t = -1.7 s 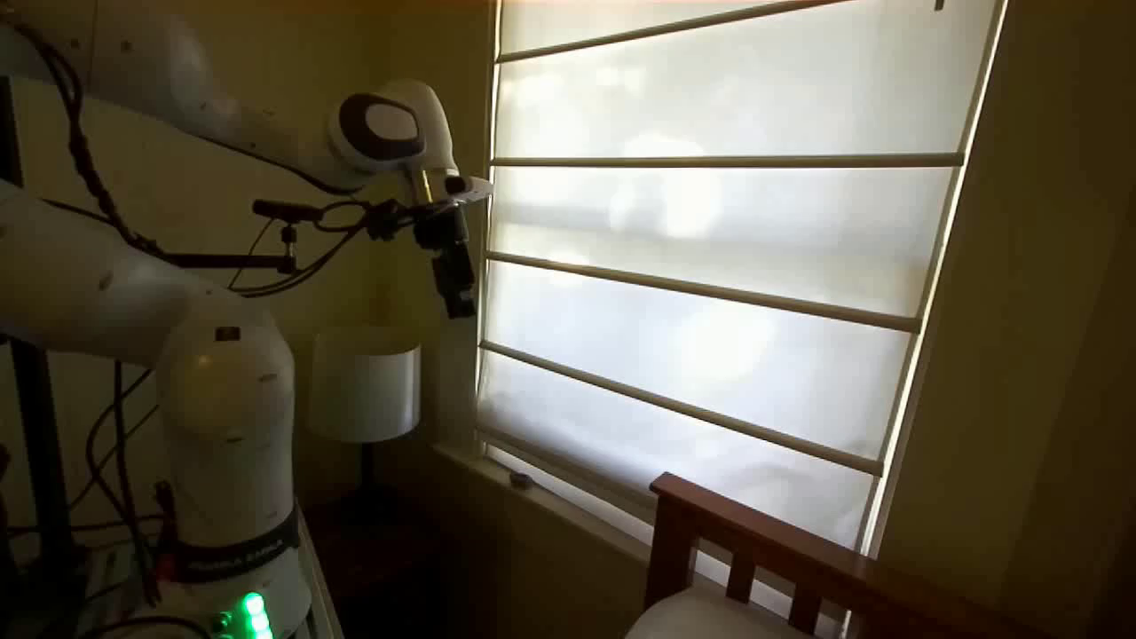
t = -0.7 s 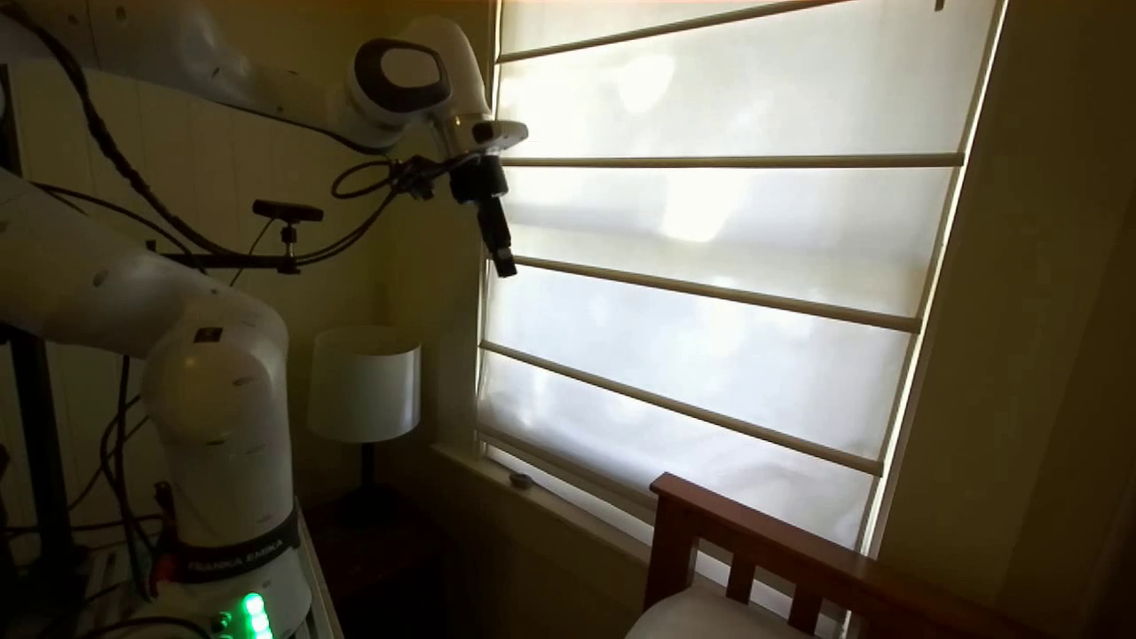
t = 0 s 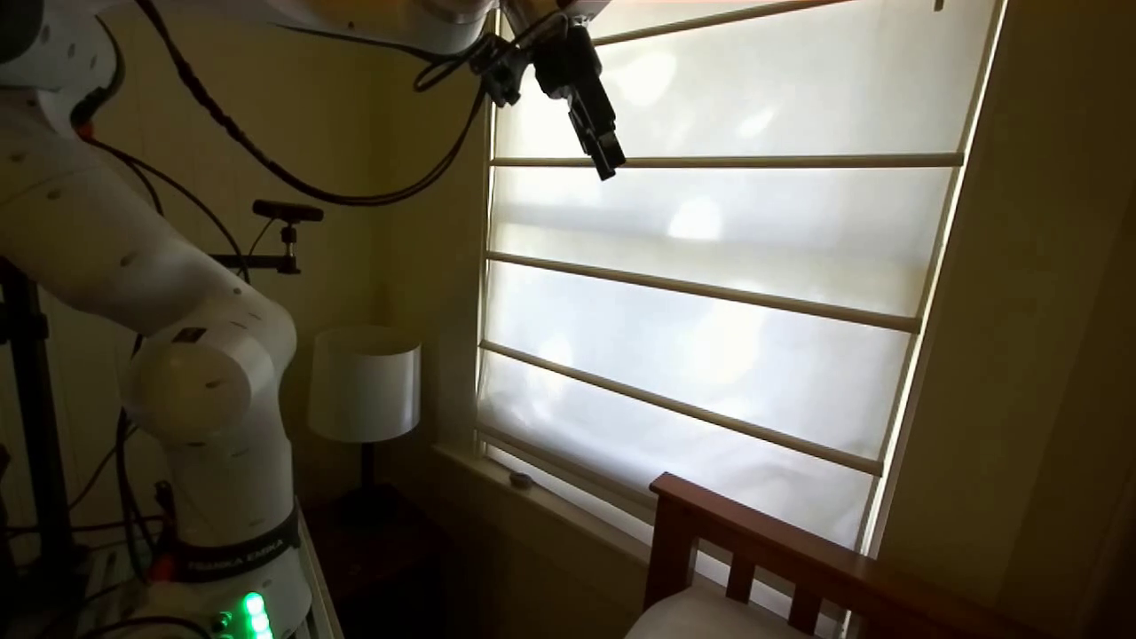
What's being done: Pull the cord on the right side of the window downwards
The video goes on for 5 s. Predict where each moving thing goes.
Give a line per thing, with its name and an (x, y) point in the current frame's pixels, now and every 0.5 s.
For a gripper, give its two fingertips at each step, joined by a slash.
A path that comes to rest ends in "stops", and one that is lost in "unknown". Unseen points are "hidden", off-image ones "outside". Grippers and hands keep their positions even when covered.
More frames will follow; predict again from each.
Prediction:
gripper: (620, 164)/(611, 176) (621, 164)/(612, 176) (659, 147)/(641, 159) (789, 64)/(740, 95) (821, 22)/(769, 60) outside/(817, 18) outside outside outside outside outside

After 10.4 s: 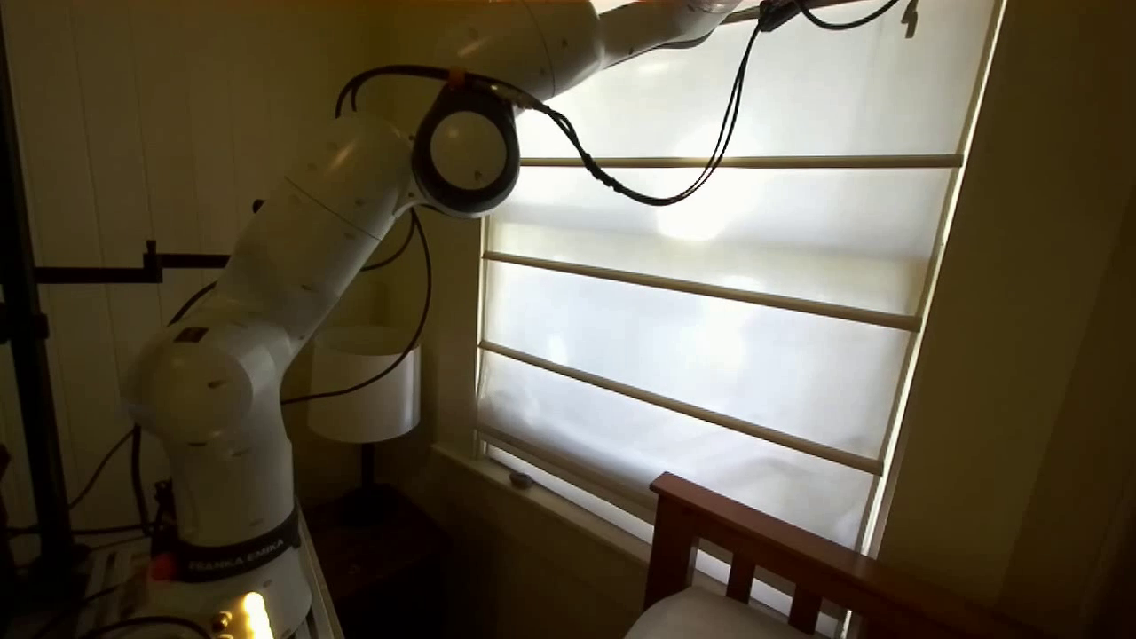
pull cord with tassels: (911, 18) (926, 27) (925, 53) (923, 57) (934, 82) (939, 104) (930, 118) (926, 135) (926, 161) (917, 185) (908, 197)
white roman blind: (714, 252) (714, 250) (714, 249) (714, 249) (714, 245) (714, 242) (714, 240) (714, 236) (714, 229) (715, 220) (715, 215)
gripper: outside outside (937, 40)/(936, 41) (934, 50)/(933, 50) (936, 67)/(935, 67) (940, 146)/(939, 146) (903, 193)/(903, 193) (904, 197)/(903, 197) (917, 265)/(916, 265) (885, 326)/(884, 325) (875, 345)/(874, 344)

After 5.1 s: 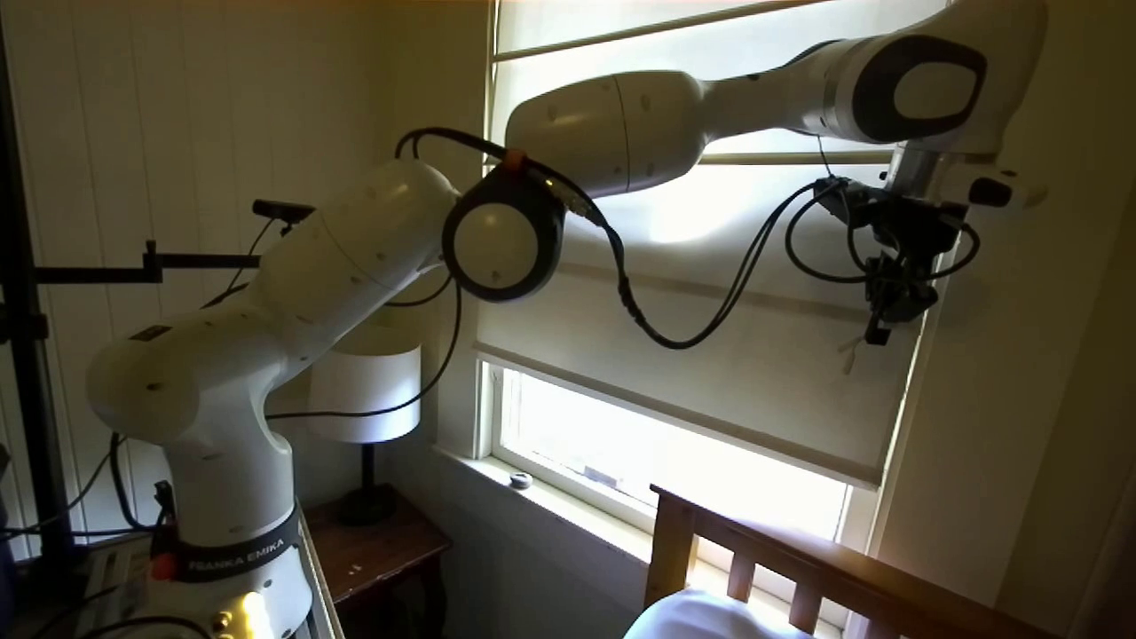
pull cord with tassels: (907, 199) (890, 222) (880, 270) (875, 291) (866, 299) (872, 327) (893, 338) (898, 337) (886, 337) (880, 332) (879, 323)
white roman blind: (715, 215) (715, 210) (717, 192) (719, 185) (719, 182) (720, 171) (722, 159) stops
gripper: (875, 345)/(874, 344) (841, 380)/(841, 379) (798, 462)/(798, 461) (778, 497)/(778, 497) (771, 499)/(771, 498) (751, 556)/(751, 555) (775, 637)/(775, 637) outside outside (754, 608)/(789, 588) (741, 524)/(755, 506)

